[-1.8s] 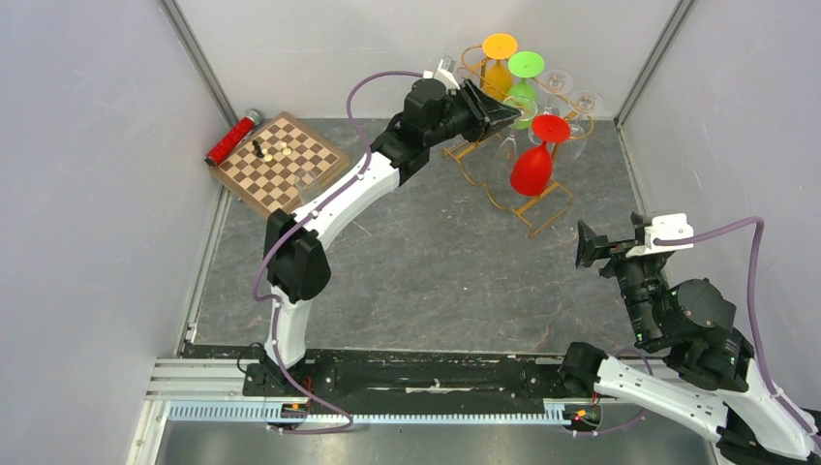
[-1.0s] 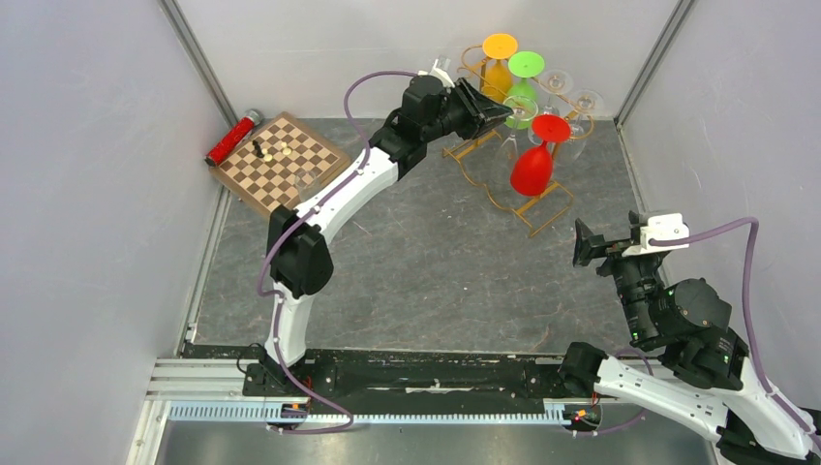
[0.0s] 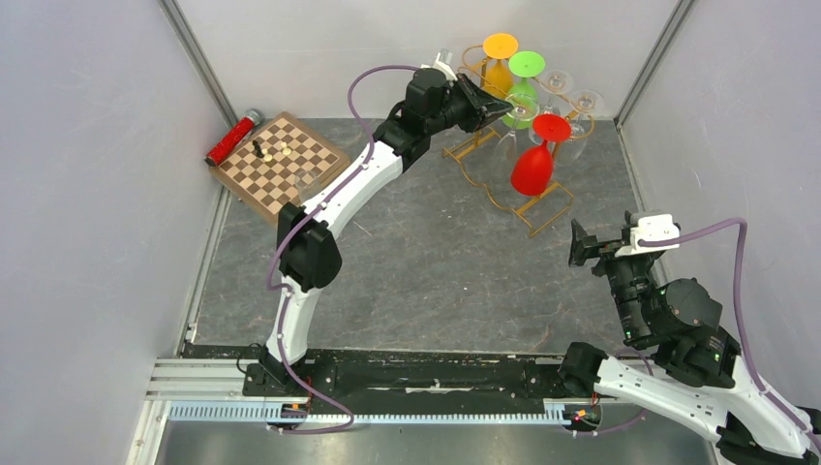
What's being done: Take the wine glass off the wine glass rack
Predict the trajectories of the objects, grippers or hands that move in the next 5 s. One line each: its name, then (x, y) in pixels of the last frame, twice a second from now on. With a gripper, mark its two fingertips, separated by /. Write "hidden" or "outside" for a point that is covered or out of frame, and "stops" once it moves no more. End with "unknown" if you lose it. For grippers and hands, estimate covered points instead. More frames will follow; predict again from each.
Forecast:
clear wine glass: (509, 145) (509, 145) (508, 144) (506, 143) (502, 141) (494, 146) (474, 173) (449, 216) (433, 259) (434, 284) (436, 304)
robot's left gripper: (511, 106)/(511, 106) (511, 104)/(511, 104) (510, 106)/(510, 106) (504, 107)/(504, 107) (499, 106)/(499, 106) (492, 116)/(492, 116) (468, 157)/(468, 157) (436, 210)/(436, 210) (421, 257)/(421, 257) (424, 292)/(424, 292) (437, 315)/(437, 315)
robot's right gripper: (571, 217)/(620, 209) (571, 219)/(620, 210) (570, 219)/(619, 211) (569, 219)/(618, 211) (565, 219)/(612, 211) (555, 218)/(602, 209) (529, 232)/(571, 218) (509, 247)/(544, 234) (483, 268)/(512, 262) (466, 281)/(491, 278) (455, 292)/(475, 291)

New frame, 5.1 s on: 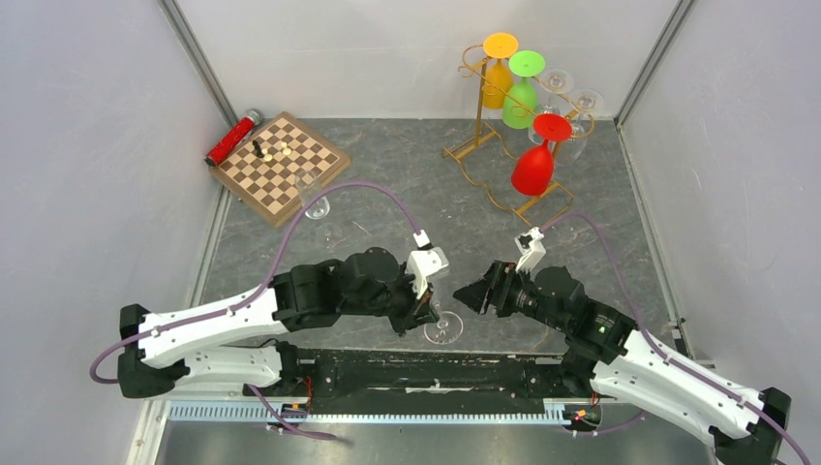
clear wine glass: (436, 306) (440, 308) (448, 305) (448, 293) (443, 278) (442, 270) (456, 258) (475, 244) (475, 250) (465, 258) (458, 259)
robot's left gripper: (437, 316)/(437, 316) (441, 322)/(441, 322) (452, 325)/(452, 325) (460, 328)/(460, 328) (461, 332)/(461, 332) (451, 321)/(456, 337) (436, 293)/(448, 312) (416, 254)/(433, 265) (417, 241)/(429, 241) stops
robot's right gripper: (454, 293)/(473, 292) (443, 303)/(458, 302) (439, 312)/(450, 312) (441, 314)/(447, 314) (442, 309)/(442, 309) (445, 314)/(445, 314) (464, 293)/(465, 292) (492, 275)/(493, 274) (499, 269)/(500, 268) (491, 272)/(491, 271) (483, 270)/(483, 269)

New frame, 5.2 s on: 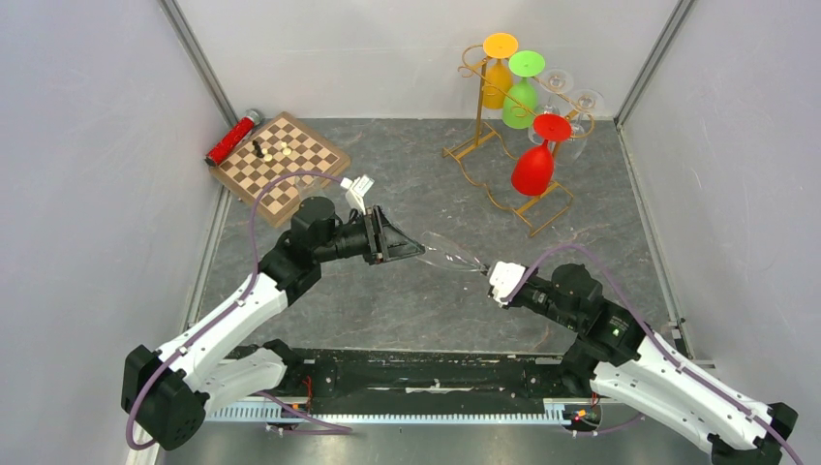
clear wine glass: (455, 258) (450, 260) (448, 263) (439, 266) (395, 258) (349, 250) (330, 244) stops
robot's left gripper: (418, 250)/(423, 248) (419, 252)/(419, 252) (417, 257)/(417, 257) (407, 260)/(407, 260) (375, 252)/(375, 252) (328, 248)/(328, 248) (313, 246)/(313, 246) (306, 242)/(306, 242) (300, 240)/(308, 240) (291, 229)/(304, 229) (301, 227)/(314, 227)
robot's right gripper: (481, 269)/(481, 267) (477, 271)/(478, 270) (472, 269)/(477, 259) (476, 268)/(489, 244) (478, 265)/(492, 241) (474, 256)/(493, 234) (475, 266)/(493, 246) (477, 271)/(495, 250) (476, 274)/(498, 250) (480, 265)/(507, 240) (510, 228)/(548, 211)

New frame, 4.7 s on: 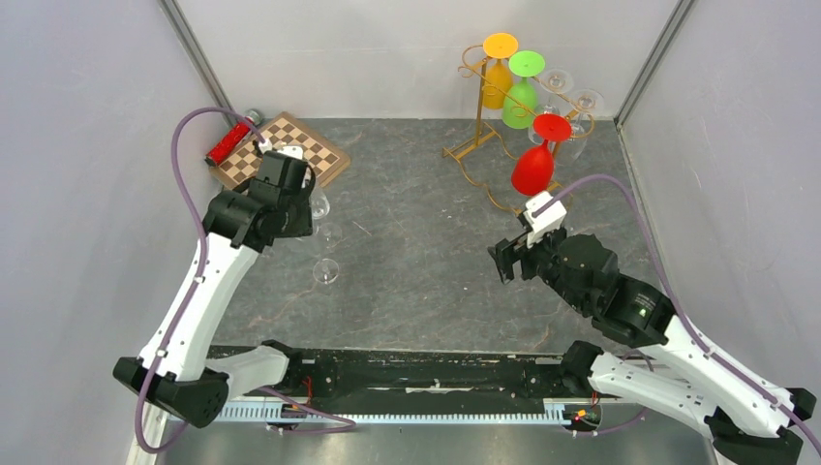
robot's left gripper: (290, 226)/(303, 225) (325, 229)/(336, 230) (368, 232)/(375, 233) (415, 236)/(421, 237) (426, 239)/(432, 241) (418, 251)/(424, 253) (410, 253)/(417, 255) (406, 253)/(412, 255) (402, 254)/(409, 256) stops
robot's right gripper: (489, 247)/(522, 225) (525, 217)/(566, 203) (528, 175)/(568, 166) (553, 149)/(584, 148) (575, 144)/(593, 153) (568, 152)/(577, 164) (571, 143)/(575, 156) (570, 139)/(571, 150) (560, 137)/(561, 145) (562, 135)/(561, 141) (562, 134)/(562, 135)

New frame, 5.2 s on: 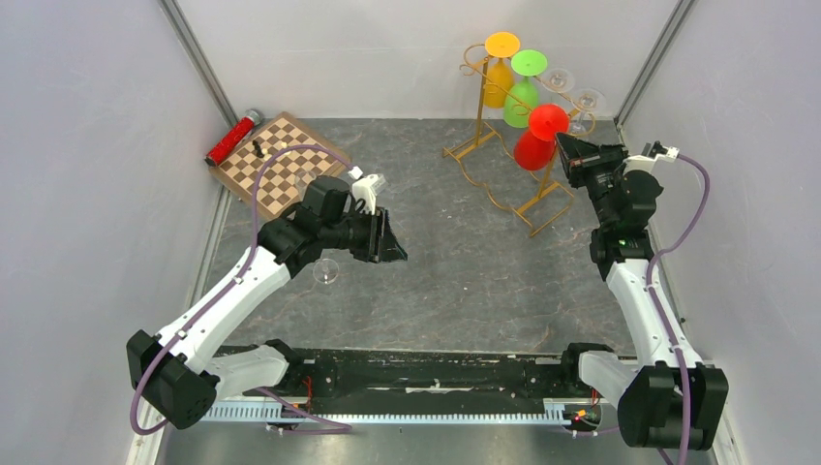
red wine glass: (540, 137) (541, 135) (539, 140) (530, 156) (515, 171) (493, 196) (466, 221) (445, 232) (429, 236) (412, 240) (404, 241)
robot's left gripper: (398, 254)/(405, 255) (397, 254)/(404, 255) (397, 254)/(404, 256) (396, 254)/(403, 256) (396, 252)/(407, 255) (403, 252)/(414, 252) (405, 255)/(414, 250) (410, 260)/(417, 254) (408, 266)/(415, 261) (402, 271)/(410, 266) (404, 273)/(408, 271)
robot's right gripper: (560, 134)/(560, 134) (562, 133)/(562, 133) (559, 138)/(559, 138) (551, 149)/(551, 150) (533, 169)/(533, 169) (510, 208)/(510, 208) (483, 250)/(483, 250) (451, 275)/(451, 275) (425, 291)/(425, 290) (416, 290)/(416, 289) (411, 287)/(411, 287)

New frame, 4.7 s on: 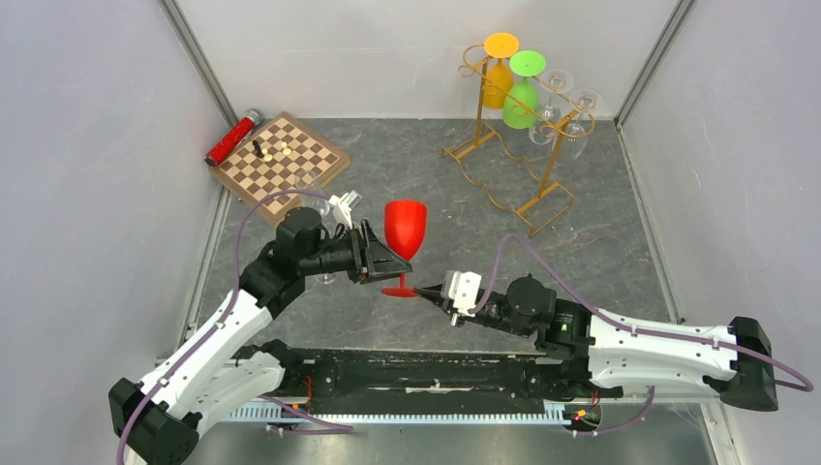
red wine glass: (404, 241) (404, 241) (403, 244) (404, 271) (401, 300) (397, 311) (396, 313) (395, 315) (395, 314) (403, 302) (396, 244)
robot's left gripper: (403, 271)/(410, 267) (407, 273)/(407, 273) (406, 279)/(406, 279) (399, 306)/(399, 306) (392, 339)/(392, 339) (386, 345)/(386, 345) (386, 345)/(386, 345) (386, 347)/(386, 347) (386, 346)/(387, 347) (382, 316)/(387, 324) (351, 289)/(360, 299)
robot's right gripper: (413, 290)/(413, 289) (410, 289)/(410, 288) (408, 290)/(415, 270) (411, 257)/(423, 233) (432, 240)/(443, 221) (429, 278)/(432, 260) (422, 291)/(420, 274) (414, 294)/(414, 290) (414, 299)/(413, 299) (419, 298)/(419, 297) (403, 245)/(403, 245)

